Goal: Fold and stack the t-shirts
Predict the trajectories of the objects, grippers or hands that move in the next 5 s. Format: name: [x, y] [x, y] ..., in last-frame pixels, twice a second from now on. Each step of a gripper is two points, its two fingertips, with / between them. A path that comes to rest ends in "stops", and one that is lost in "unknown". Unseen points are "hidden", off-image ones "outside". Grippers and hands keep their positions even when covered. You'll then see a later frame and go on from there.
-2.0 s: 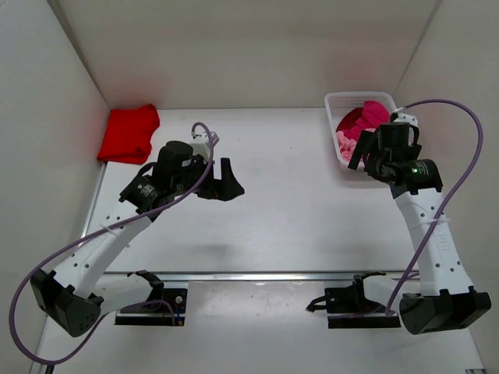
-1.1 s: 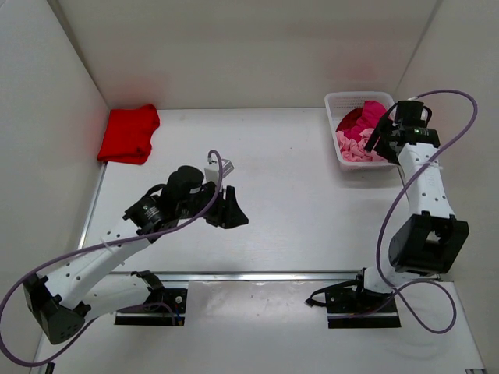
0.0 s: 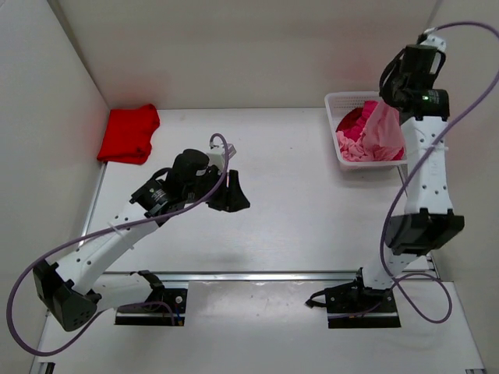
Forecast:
light pink t-shirt: [374, 136] [309, 94] [282, 199] [281, 203] [281, 203] [281, 203] [281, 203] [280, 203] [277, 198] [255, 153] [265, 152]
robot's left gripper: [239, 200]/[249, 203] [214, 171]/[234, 169] [212, 189]/[231, 189] [208, 229]/[221, 228] [208, 235]/[223, 232] [212, 233]/[222, 230] [215, 227]/[220, 225] [217, 227]/[217, 227] [215, 197]/[215, 197] [172, 78]/[172, 78] [163, 80]/[163, 80]
robot's right gripper: [389, 89]/[391, 90] [375, 17]/[379, 17] [349, 142]/[370, 150] [306, 229]/[319, 229] [295, 226]/[313, 226] [285, 217]/[302, 216] [281, 217]/[297, 216] [283, 218]/[288, 217] [292, 186]/[295, 186] [364, 71]/[367, 71] [342, 54]/[346, 53]

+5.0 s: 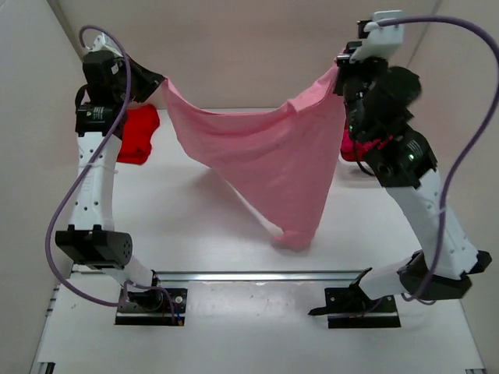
light pink t-shirt: [267, 154] [245, 117] [242, 90] [250, 159] [249, 187] [249, 182] [249, 177] [248, 176] stops
robot's left gripper: [161, 76]/[161, 76] [163, 71]/[163, 71] [131, 31]/[131, 31] [181, 196]/[181, 196] [172, 220]/[172, 220] [168, 222]/[168, 222] [167, 200]/[167, 200] [163, 194]/[163, 194] [162, 194]/[162, 194] [150, 192]/[170, 183] [173, 224]/[183, 215]
robot's right gripper: [346, 51]/[350, 51] [320, 64]/[322, 64] [360, 6]/[363, 6] [323, 204]/[325, 204] [318, 238]/[320, 238] [337, 220]/[340, 221] [331, 174]/[333, 174] [324, 164]/[327, 164] [318, 146]/[320, 146] [303, 148]/[317, 149] [334, 187]/[341, 189]

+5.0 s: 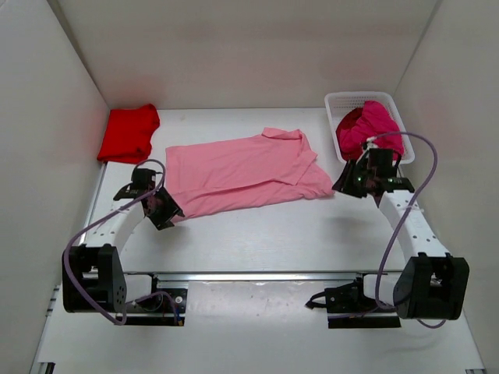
light pink t-shirt: [245, 175] [245, 175] [245, 175] [245, 175] [242, 180] [241, 187] stops
robot's left gripper: [173, 224]/[183, 215] [170, 220]/[180, 209] [169, 224]/[177, 214] [173, 217]/[173, 217] [161, 214]/[161, 214] [143, 232]/[162, 218] [176, 194]/[176, 194] [182, 174]/[184, 172] stops
robot's right gripper: [334, 187]/[341, 190] [327, 189]/[338, 197] [329, 188]/[337, 199] [330, 189]/[334, 195] [336, 202]/[337, 204] [329, 214]/[339, 229] [323, 182]/[324, 184] [290, 138]/[300, 140] [259, 144]/[270, 142] [261, 149]/[270, 147] [259, 148]/[267, 147]

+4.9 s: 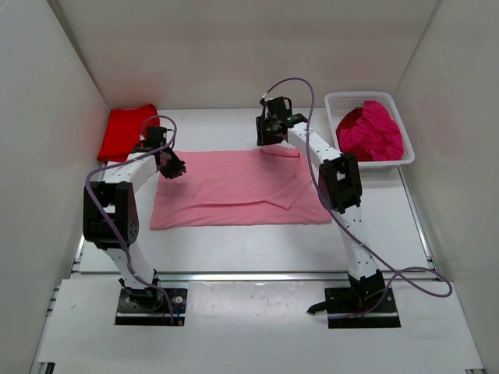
robot's left gripper: [182, 173]/[184, 171] [182, 171]/[185, 169] [179, 176]/[181, 174] [172, 179]/[175, 176] [172, 176]/[175, 173] [178, 151]/[184, 145] [180, 164]/[186, 159] [185, 161]/[191, 155] [182, 160]/[187, 154] [188, 161]/[194, 155] [193, 168]/[199, 163]
robot's right gripper: [259, 145]/[267, 144] [262, 149]/[265, 149] [275, 142]/[277, 142] [310, 124]/[312, 124] [306, 119]/[320, 121] [287, 132]/[293, 132] [270, 136]/[278, 136] [265, 142]/[273, 142] [259, 139]/[268, 139] [277, 138]/[286, 138] [265, 142]/[275, 141]

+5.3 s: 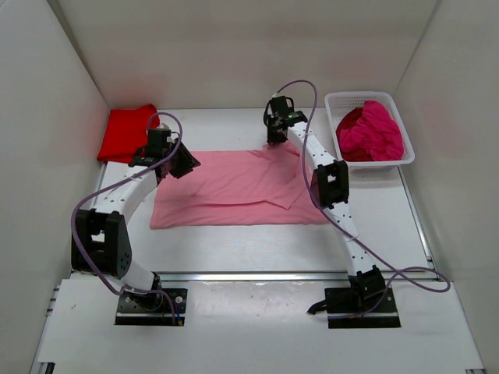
robot's left gripper: [193, 168]/[199, 163] [193, 166]/[199, 161] [193, 162]/[200, 157] [212, 166]/[213, 166] [231, 161]/[235, 160] [191, 185]/[196, 183] [199, 197]/[204, 195] [200, 199]/[205, 197] [213, 204]/[219, 202] [211, 207]/[216, 205] [210, 207]/[215, 205]
robot's right gripper: [269, 143]/[274, 143] [267, 134]/[268, 134] [258, 130]/[269, 131] [310, 124]/[312, 125] [310, 184]/[323, 186] [308, 172]/[318, 177] [308, 175]/[317, 180] [306, 173]/[313, 178] [309, 179]/[316, 183] [309, 175]/[314, 178] [308, 174]/[314, 179]

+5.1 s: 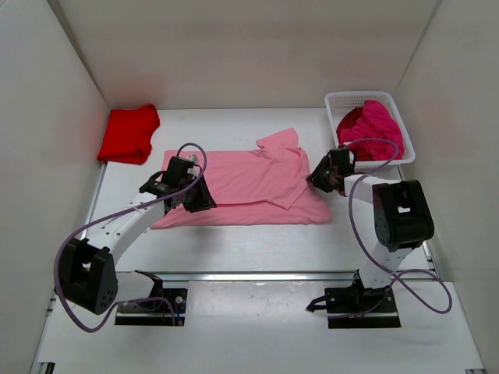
robot's left gripper: [210, 207]/[215, 205] [210, 207]/[215, 205] [210, 207]/[215, 205] [209, 207]/[214, 205] [208, 210]/[214, 209] [208, 211]/[214, 209] [205, 208]/[210, 206] [188, 191]/[195, 187] [174, 159]/[185, 149] [167, 157]/[178, 147] [156, 156]/[167, 146]
robot's right gripper: [309, 179]/[315, 183] [311, 178]/[313, 180] [303, 163]/[305, 163] [283, 152]/[295, 155] [288, 193]/[294, 194] [284, 195]/[290, 197] [278, 177]/[280, 178] [270, 153]/[276, 154] [287, 124]/[295, 126] [291, 132]/[300, 134] [286, 129]/[293, 131]

